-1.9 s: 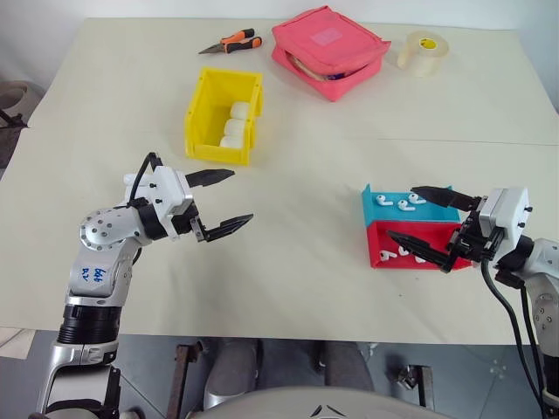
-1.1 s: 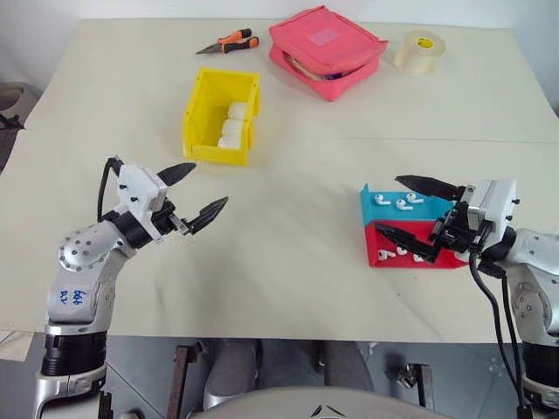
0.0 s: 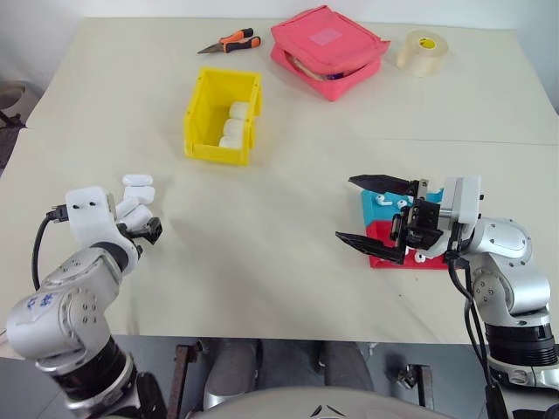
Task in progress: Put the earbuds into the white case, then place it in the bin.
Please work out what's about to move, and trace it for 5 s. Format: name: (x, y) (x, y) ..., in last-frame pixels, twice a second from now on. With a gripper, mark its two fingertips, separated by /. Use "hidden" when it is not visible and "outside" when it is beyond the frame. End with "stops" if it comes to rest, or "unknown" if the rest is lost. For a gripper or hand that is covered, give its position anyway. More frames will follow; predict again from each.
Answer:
white earbud case: (133, 213) (133, 213) (133, 214) (135, 222) (138, 227) (140, 227) (142, 227) (176, 214) (264, 197) (339, 217) (353, 228)
left gripper: (109, 223)/(158, 219) (115, 220)/(164, 209) (108, 217)/(157, 214) (108, 220)/(156, 227) (114, 227)/(161, 234) (120, 232)/(163, 235) (124, 233)/(163, 235) (159, 221)/(194, 225) (257, 189)/(279, 222) (333, 200)/(348, 248) (347, 209)/(360, 258)
right gripper: (348, 180)/(335, 233) (348, 180)/(335, 232) (350, 181)/(335, 233) (351, 184)/(336, 235) (350, 188)/(336, 237) (350, 187)/(336, 236) (349, 189)/(335, 237) (356, 188)/(340, 237) (398, 192)/(375, 241) (462, 227)/(431, 273) (458, 239)/(439, 286)

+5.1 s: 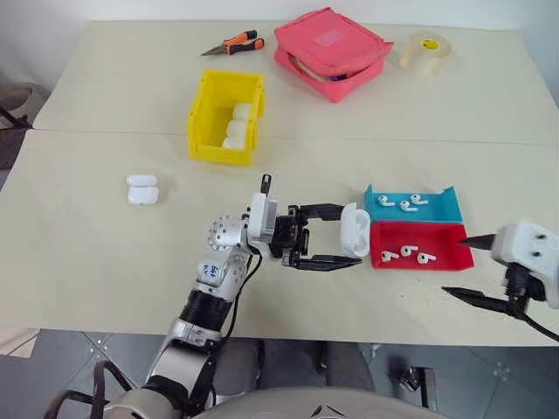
white earbud case: (355, 230) (357, 233) (357, 233) (357, 233) (357, 233) (357, 233) (353, 229) (349, 217) (348, 209) (351, 208) (353, 207)
white earbud: (427, 258) (427, 258) (427, 258) (423, 254) (423, 254) (422, 253) (417, 233) (388, 181) (364, 183) (362, 191) (366, 191)
left gripper: (349, 211)/(362, 260) (352, 214)/(364, 263) (352, 214)/(364, 263) (352, 214)/(364, 263) (352, 214)/(364, 263) (351, 213)/(363, 262) (348, 210)/(359, 259) (345, 202)/(356, 247) (343, 197)/(354, 239) (346, 197)/(358, 238) (349, 196)/(361, 238)
right gripper: (458, 242)/(441, 288) (434, 246)/(428, 278) (425, 252)/(424, 271) (419, 247)/(418, 266) (416, 246)/(414, 265) (415, 247)/(413, 259) (411, 226)/(408, 239) (386, 171)/(376, 186) (364, 175)/(353, 188) (363, 183)/(352, 197) (366, 182)/(356, 197)

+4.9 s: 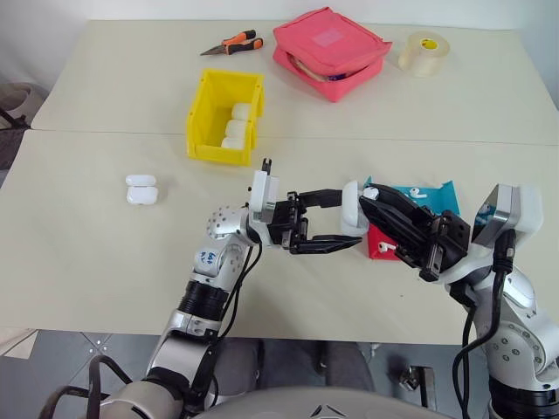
white earbud case: (355, 209) (346, 203) (350, 202) (358, 204) (356, 195) (352, 188) (351, 191) (349, 194) (323, 211) (332, 209) (336, 204)
white earbud: (369, 193) (357, 185) (361, 184) (370, 189) (370, 179) (367, 172) (361, 177) (355, 182) (328, 202) (337, 200) (341, 193)
left gripper: (351, 197)/(362, 239) (342, 191)/(356, 233) (345, 191)/(359, 232) (352, 193)/(366, 235) (351, 184)/(366, 226) (346, 177)/(364, 220) (345, 179)/(362, 222) (343, 181)/(359, 224) (320, 197)/(332, 239) (328, 196)/(341, 237) (331, 191)/(346, 231)
right gripper: (369, 184)/(359, 199) (357, 176)/(347, 190) (361, 175)/(352, 190) (371, 180)/(362, 195) (371, 170)/(361, 185) (369, 163)/(360, 181) (381, 174)/(368, 204) (393, 185)/(376, 228) (466, 216)/(445, 258) (441, 158)/(425, 201) (418, 170)/(414, 209)

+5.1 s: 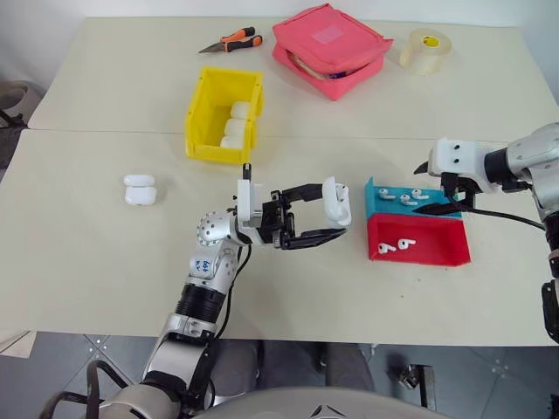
white earbud case: (337, 203) (334, 201) (333, 201) (333, 201) (336, 201) (346, 195) (350, 187) (350, 184) (346, 182) (341, 182) (316, 223)
white earbud: (341, 192) (339, 190) (337, 190) (337, 190) (341, 190) (351, 185) (356, 176) (356, 173) (351, 171) (346, 172) (324, 215)
white earbud: (419, 195) (419, 196) (415, 195) (413, 195) (422, 176) (407, 153) (376, 168) (365, 180) (357, 183) (348, 191) (324, 233)
left gripper: (332, 189)/(347, 230) (329, 188)/(344, 228) (328, 188)/(343, 228) (328, 188)/(343, 228) (331, 188)/(347, 228) (340, 183)/(355, 223) (345, 177)/(360, 216) (346, 175)/(361, 213) (341, 173)/(357, 211) (336, 173)/(351, 211) (315, 207)/(317, 244)
right gripper: (413, 173)/(412, 210) (414, 188)/(414, 208) (413, 185)/(412, 205) (409, 189)/(409, 202) (421, 170)/(418, 183) (410, 149)/(397, 161) (382, 164)/(368, 177) (370, 177)/(357, 188) (369, 178)/(356, 195) (379, 185)/(364, 216) (386, 230)/(385, 235)

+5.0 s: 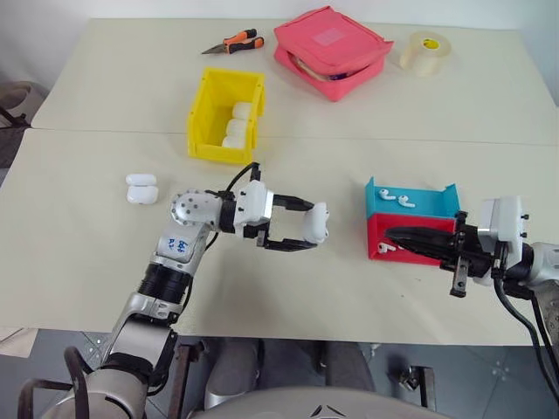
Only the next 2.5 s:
white earbud case: (316, 223) (334, 237) (321, 203) (226, 141) (233, 94) (217, 115)
left gripper: (315, 207)/(317, 244) (333, 220)/(333, 256) (320, 188)/(325, 224) (214, 139)/(243, 154) (218, 101)/(250, 102) (207, 101)/(243, 114)
right gripper: (386, 230)/(385, 235) (332, 222)/(331, 226) (377, 222)/(369, 238) (434, 181)/(397, 222) (418, 191)/(384, 231) (420, 194)/(385, 233)

